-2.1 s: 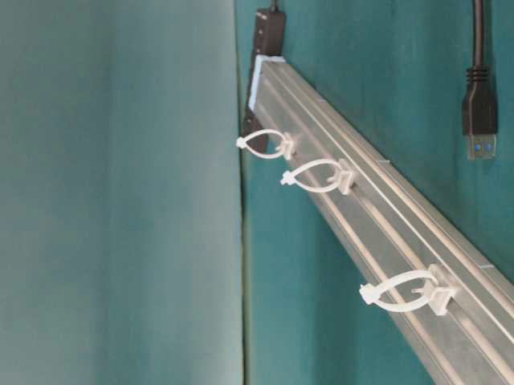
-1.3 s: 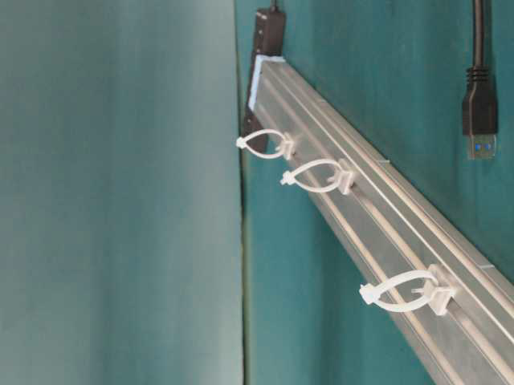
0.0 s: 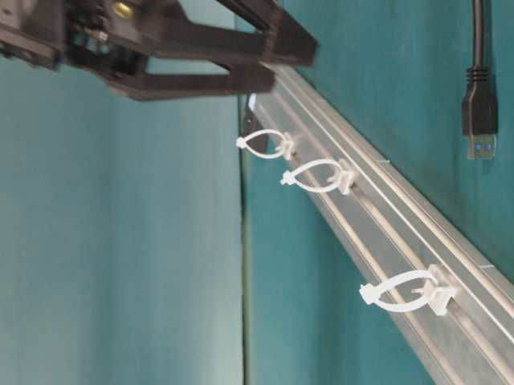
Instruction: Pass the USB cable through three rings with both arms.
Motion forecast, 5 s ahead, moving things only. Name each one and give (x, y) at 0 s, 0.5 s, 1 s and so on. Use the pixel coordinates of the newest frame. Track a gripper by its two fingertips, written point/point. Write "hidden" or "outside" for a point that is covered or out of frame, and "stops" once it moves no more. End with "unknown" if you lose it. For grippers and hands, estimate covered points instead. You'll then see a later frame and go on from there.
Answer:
black USB cable: (479, 92) (479, 92) (479, 92) (479, 92) (484, 92) (495, 90) (486, 79) (304, 74) (130, 68) (56, 44) (137, 42)
right gripper: (315, 53)/(274, 80) (427, 72)/(366, 97) (460, 56)/(399, 84) (493, 39)/(432, 70) (512, 32)/(464, 58) (512, 40)/(495, 47) (505, 32)/(489, 40) (328, 24)/(318, 34) (157, 28)/(152, 37) (81, 7)/(78, 15) (148, 28)/(145, 35)

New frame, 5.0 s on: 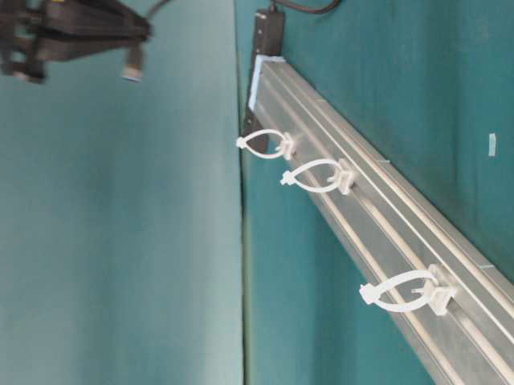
black USB cable: (139, 42) (209, 24) (242, 29) (254, 49) (257, 59) (262, 69) (267, 77) (267, 79) (267, 82) stops
right gripper: (150, 28)/(147, 35) (209, 41)/(205, 48) (229, 74)/(225, 82) (250, 96)/(244, 105) (262, 108)/(255, 117) (272, 117)/(264, 127) (278, 124)/(270, 135) (277, 125)/(269, 137) (275, 127)/(268, 138) (274, 129)/(266, 140) (272, 132)/(265, 143)
left gripper: outside outside outside outside outside outside outside outside outside (260, 179)/(258, 210) (275, 164)/(271, 195)

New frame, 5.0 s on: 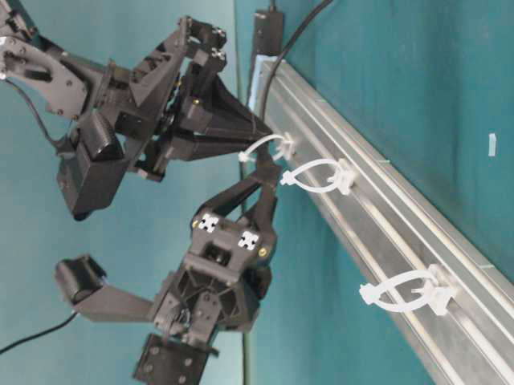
black USB cable: (267, 83) (267, 83) (268, 83) (269, 83) (270, 83) (270, 83) (270, 83) (270, 84) (271, 90) (271, 99) (271, 102)
right gripper: (272, 132)/(265, 143) (272, 132)/(265, 143) (273, 131)/(266, 141) (274, 128)/(266, 139) (274, 125)/(267, 136) (275, 124)/(267, 135) (275, 125)/(268, 135) (275, 126)/(268, 136) (273, 125)/(257, 140) (268, 124)/(239, 147) (288, 144)/(261, 160)
left gripper: (275, 164)/(271, 196) (274, 140)/(271, 169) (285, 146)/(271, 166) (287, 149)/(269, 165) (287, 147)/(269, 164) (285, 139)/(269, 159) (280, 145)/(268, 160) (278, 154)/(269, 163) (280, 163)/(271, 171) (283, 177)/(273, 184) (284, 180)/(275, 187)

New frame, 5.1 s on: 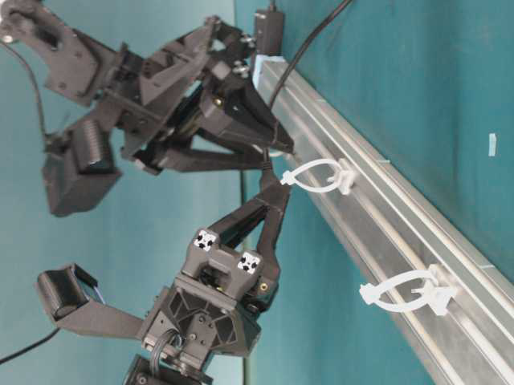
black USB cable: (271, 103) (271, 103) (271, 103) (274, 96) (278, 89) (279, 96) (278, 112) (278, 112) (277, 114) (277, 115) (276, 118)
right gripper: (293, 148)/(267, 163) (288, 147)/(272, 158) (284, 146)/(277, 154) (296, 139)/(287, 148) (309, 131)/(296, 142) (318, 141)/(304, 152) (325, 162)/(311, 173) stops
left gripper: (284, 180)/(275, 187) (278, 182)/(271, 199) (271, 184)/(267, 212) (223, 255)/(214, 271) (174, 325)/(160, 330) (163, 360)/(145, 360) (178, 369)/(155, 370) (229, 305)/(241, 318) (299, 213)/(307, 237) (329, 188)/(328, 212) (343, 186)/(332, 205)

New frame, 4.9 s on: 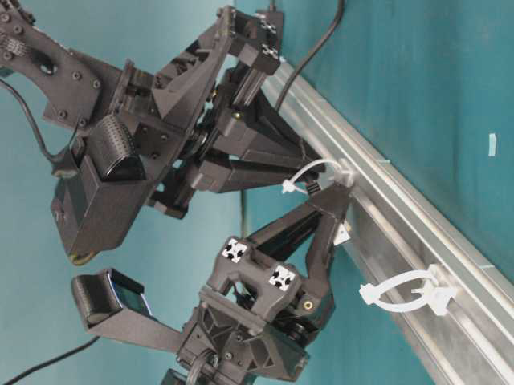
black USB cable: (276, 117) (274, 122) (272, 127) (270, 132) (269, 139) (270, 160) (278, 173) (284, 176) (285, 176) stops
right gripper: (324, 166)/(311, 176) (325, 158)/(304, 178) (326, 149)/(298, 180) (327, 141)/(292, 182) (315, 147)/(281, 183) (310, 155)/(274, 187) (312, 182)/(272, 213) (340, 193)/(295, 225) (354, 200)/(311, 231) (343, 217)/(316, 236) (333, 225)/(322, 234)
left gripper: (344, 185)/(333, 205) (340, 191)/(330, 208) (337, 197)/(327, 211) (333, 202)/(324, 214) (348, 200)/(337, 214) (348, 214)/(340, 227) (340, 243)/(332, 256) (339, 257)/(328, 270) (338, 257)/(328, 270) (341, 259)/(330, 272) (335, 263)/(335, 279)

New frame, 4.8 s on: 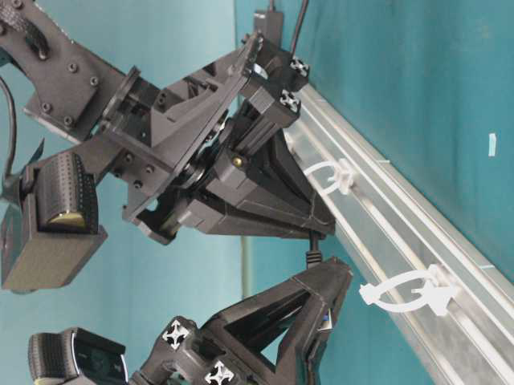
black USB cable: (289, 178) (288, 177) (292, 167) (306, 167) (323, 183) (347, 213) (353, 227) (347, 229) (343, 230) stops
right gripper: (334, 226)/(323, 235) (331, 223)/(320, 232) (339, 208)/(327, 219) (364, 202)/(352, 214) (380, 221)/(367, 233) (407, 252)/(392, 265) (418, 264)/(401, 277) (409, 268)/(392, 282) (402, 270)/(385, 285) stops
left gripper: (344, 261)/(333, 274) (321, 265)/(337, 289) (221, 357)/(263, 364) outside outside outside outside (333, 365)/(361, 374) (372, 342)/(381, 362) (411, 327)/(400, 354) (436, 334)/(413, 356)

